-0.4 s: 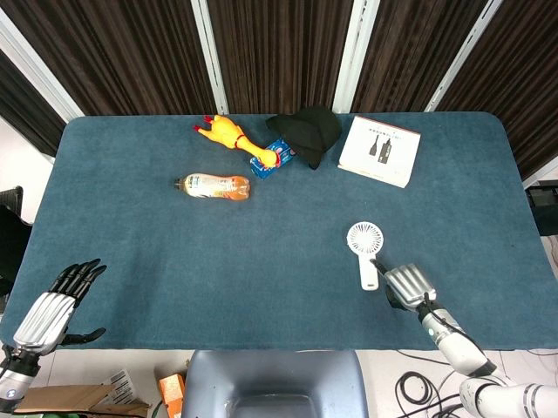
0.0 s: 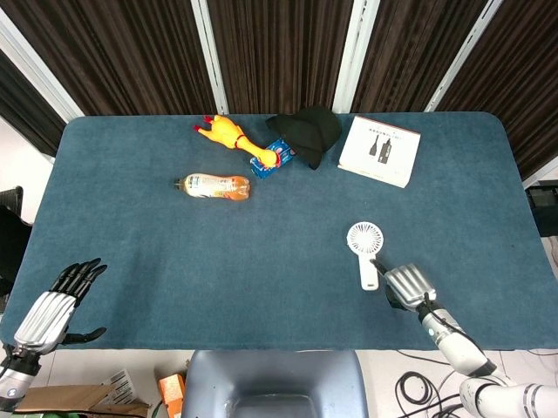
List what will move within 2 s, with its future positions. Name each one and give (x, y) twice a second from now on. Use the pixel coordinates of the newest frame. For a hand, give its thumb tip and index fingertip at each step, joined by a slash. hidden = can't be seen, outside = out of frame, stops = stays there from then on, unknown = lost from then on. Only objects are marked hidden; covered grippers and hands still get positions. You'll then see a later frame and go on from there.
right robot hand: (388, 286)/(371, 259) (387, 286)/(370, 259) (387, 285)/(371, 258) (399, 282)/(387, 249) (445, 295)/(447, 251)

